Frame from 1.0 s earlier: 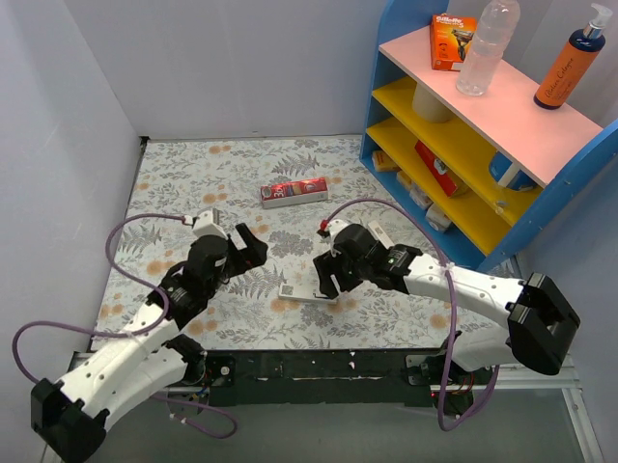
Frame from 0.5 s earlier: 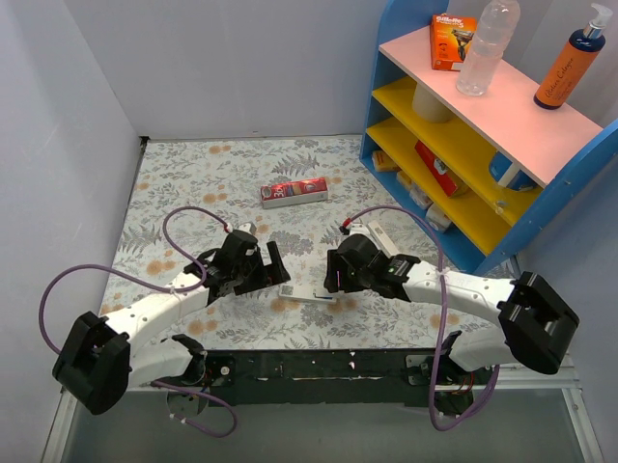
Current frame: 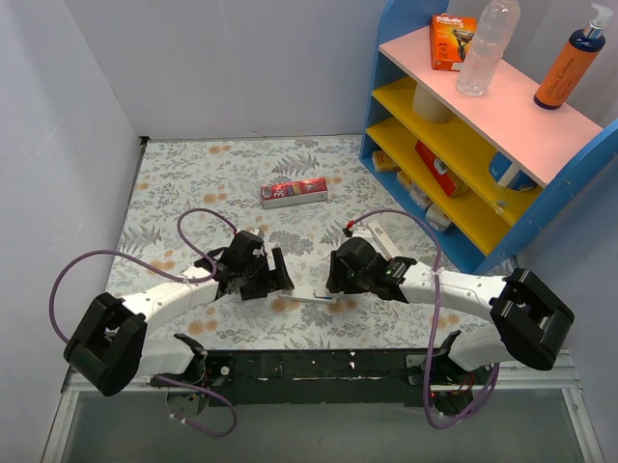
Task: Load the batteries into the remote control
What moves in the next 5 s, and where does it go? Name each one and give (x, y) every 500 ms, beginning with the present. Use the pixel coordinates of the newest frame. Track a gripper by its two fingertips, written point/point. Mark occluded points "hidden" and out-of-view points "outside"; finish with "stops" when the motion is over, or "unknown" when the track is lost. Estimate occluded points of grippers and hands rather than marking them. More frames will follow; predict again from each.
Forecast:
robot's left gripper: (266, 294)/(292, 286) (273, 294)/(293, 287) (279, 294)/(291, 289) stops

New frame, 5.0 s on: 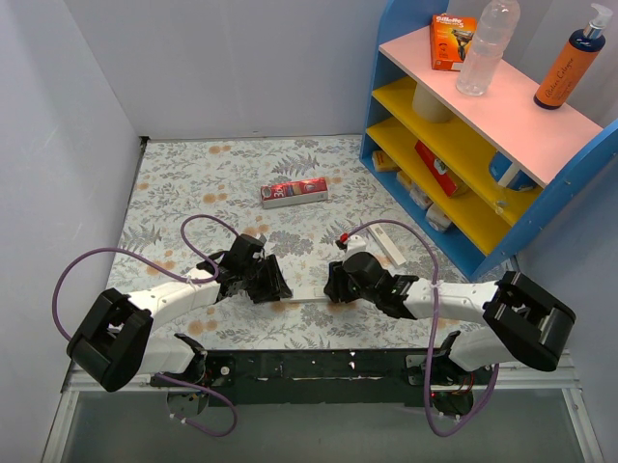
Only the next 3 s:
robot's left gripper: (279, 298)/(291, 294) (279, 298)/(291, 294) (280, 299)/(291, 295) (279, 299)/(292, 294) (278, 299)/(293, 293) (263, 288)/(292, 277) (184, 228)/(212, 215)
robot's right gripper: (326, 290)/(337, 286) (325, 290)/(336, 285) (319, 289)/(334, 284) (318, 292)/(335, 285) (323, 297)/(344, 290) (336, 282)/(357, 277) (382, 247)/(409, 247)

